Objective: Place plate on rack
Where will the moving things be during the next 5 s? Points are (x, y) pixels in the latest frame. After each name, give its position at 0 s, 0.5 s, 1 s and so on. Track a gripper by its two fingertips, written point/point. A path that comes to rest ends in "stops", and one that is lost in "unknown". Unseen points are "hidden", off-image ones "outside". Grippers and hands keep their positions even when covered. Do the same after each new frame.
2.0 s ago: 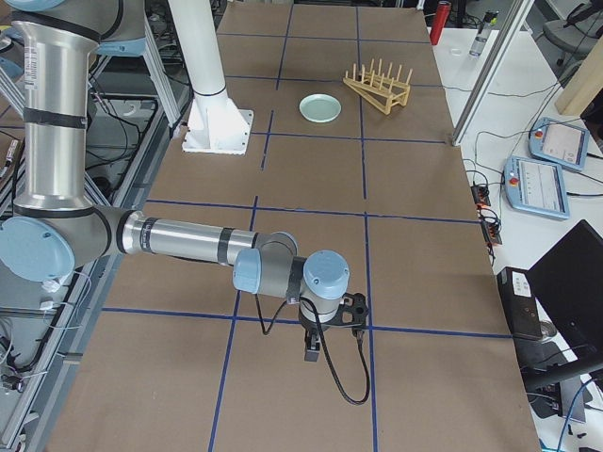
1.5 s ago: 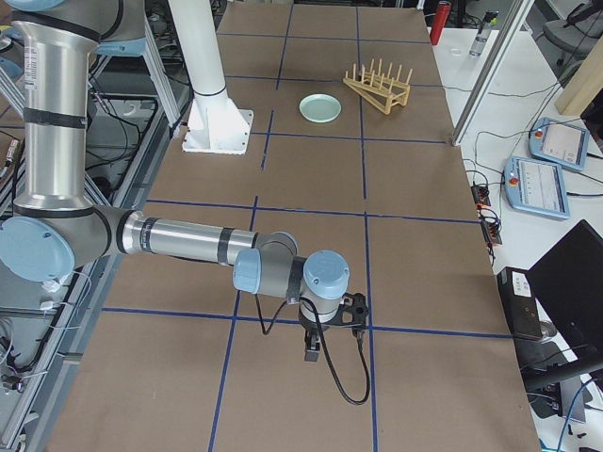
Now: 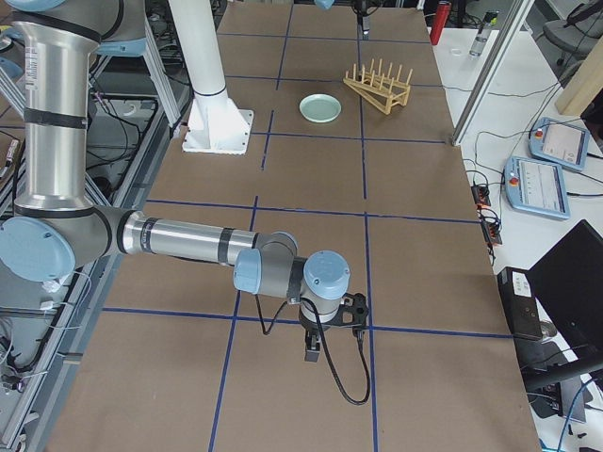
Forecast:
pale green plate: (319, 108) (319, 108) (319, 108) (319, 108) (319, 108) (319, 108) (322, 106) (324, 103) (345, 82) (372, 53) (393, 35)
right gripper: (366, 39)/(365, 34) (358, 69)/(355, 63) (349, 99)/(345, 93) (342, 121)/(336, 114) (335, 123)/(330, 116) (332, 122)/(330, 119) (334, 117)/(332, 114) (336, 111)/(334, 108) (354, 81)/(352, 79) (379, 41)/(377, 40) (397, 14)/(394, 15)

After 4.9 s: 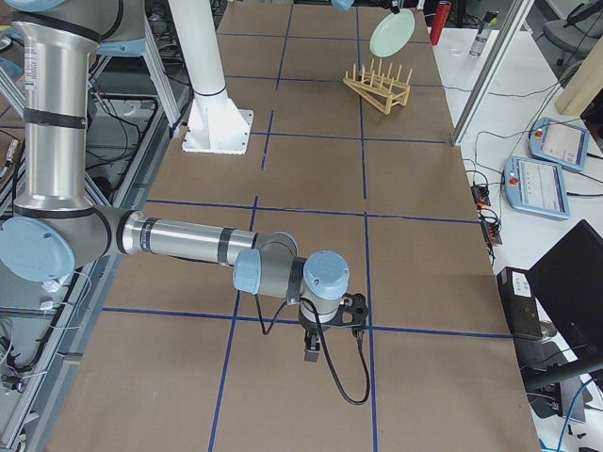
pale green plate: (392, 33) (395, 40) (398, 48) (400, 55) (396, 62) (392, 69) (396, 71) stops
right gripper: (397, 12)/(394, 13) (399, 20)/(396, 21) (401, 27)/(398, 28) (403, 34)/(400, 36) (398, 41)/(394, 43) (394, 47)/(389, 49) (395, 43)/(386, 50) outside outside outside outside

